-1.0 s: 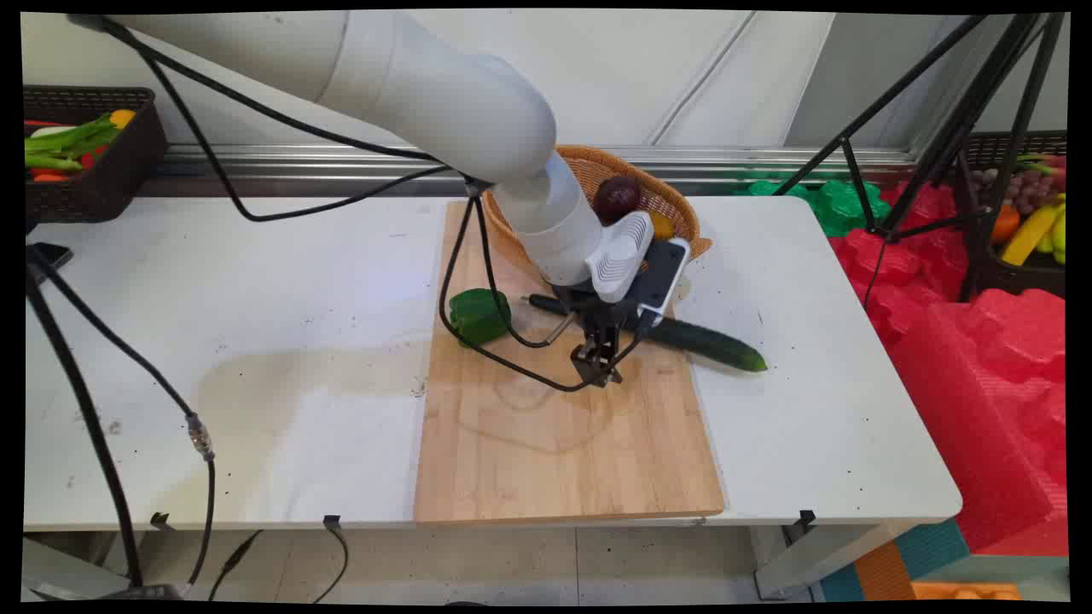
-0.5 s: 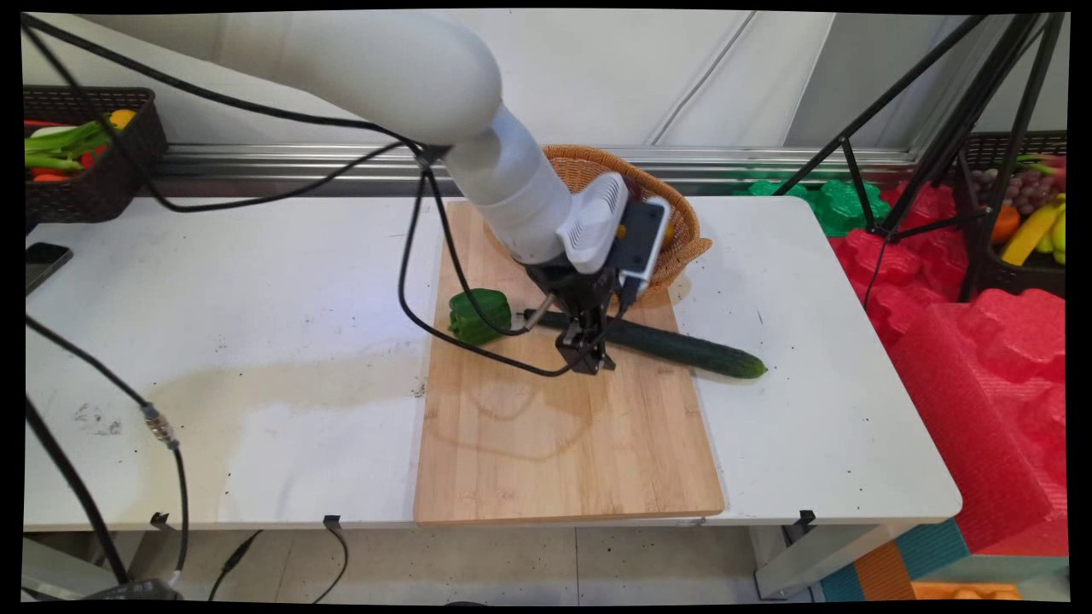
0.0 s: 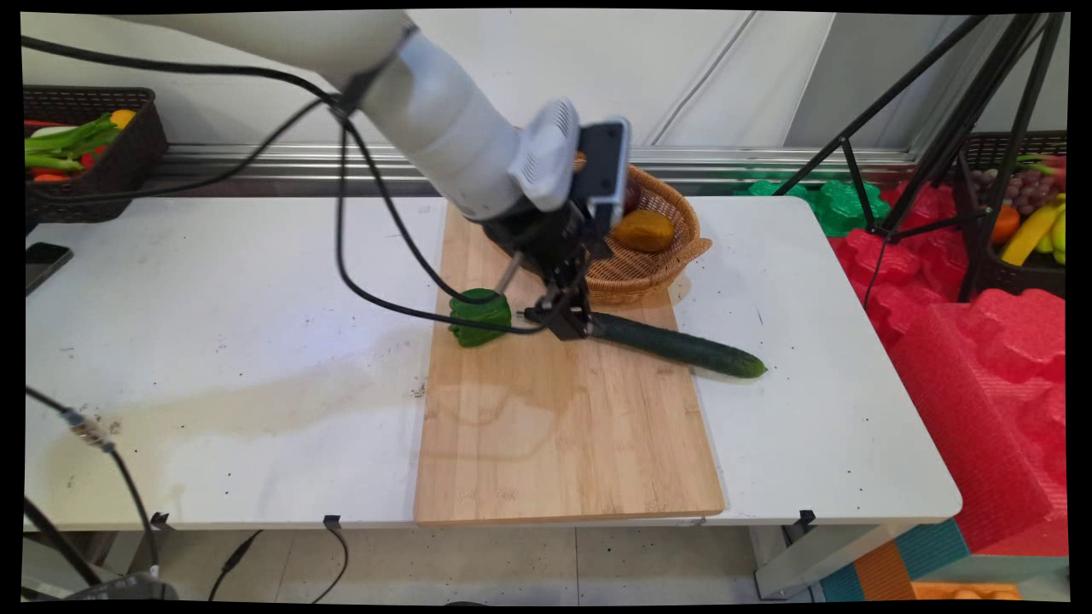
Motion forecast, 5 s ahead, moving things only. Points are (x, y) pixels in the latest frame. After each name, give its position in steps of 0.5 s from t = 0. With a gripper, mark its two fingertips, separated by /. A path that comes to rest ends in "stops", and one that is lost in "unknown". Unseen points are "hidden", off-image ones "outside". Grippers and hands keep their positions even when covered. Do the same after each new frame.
yellow-brown potato: (645, 230) (645, 230) (645, 230) (645, 230) (645, 230) (645, 230) (645, 229) (646, 220) (646, 211) (630, 222) (594, 257)
black robot gripper: (575, 336)/(594, 259) (541, 288)/(547, 210) (565, 263)/(563, 197) (592, 239)/(583, 188) (619, 221)/(604, 182) (638, 238)/(626, 203) (652, 253)/(642, 216) (655, 244)/(643, 207) (657, 235)/(644, 199) (643, 247)/(629, 210) (611, 282)/(596, 242)

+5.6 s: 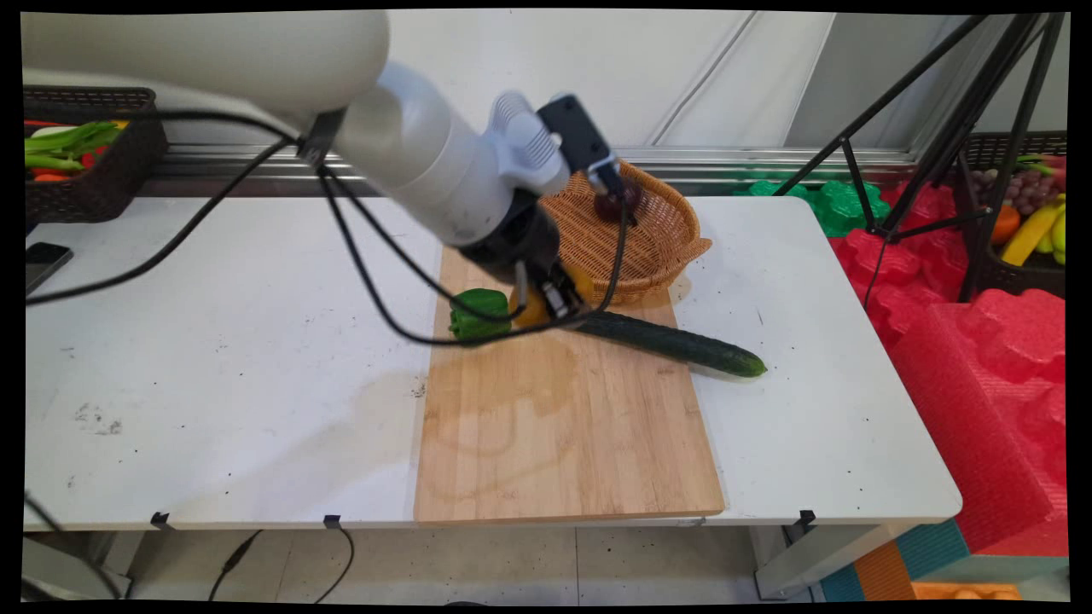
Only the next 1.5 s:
yellow-brown potato: (551, 298) (527, 355) (531, 383) (537, 399)
black robot gripper: (572, 324)/(556, 281) (549, 384)/(536, 338) (550, 412)/(540, 366) (555, 428)/(543, 382)

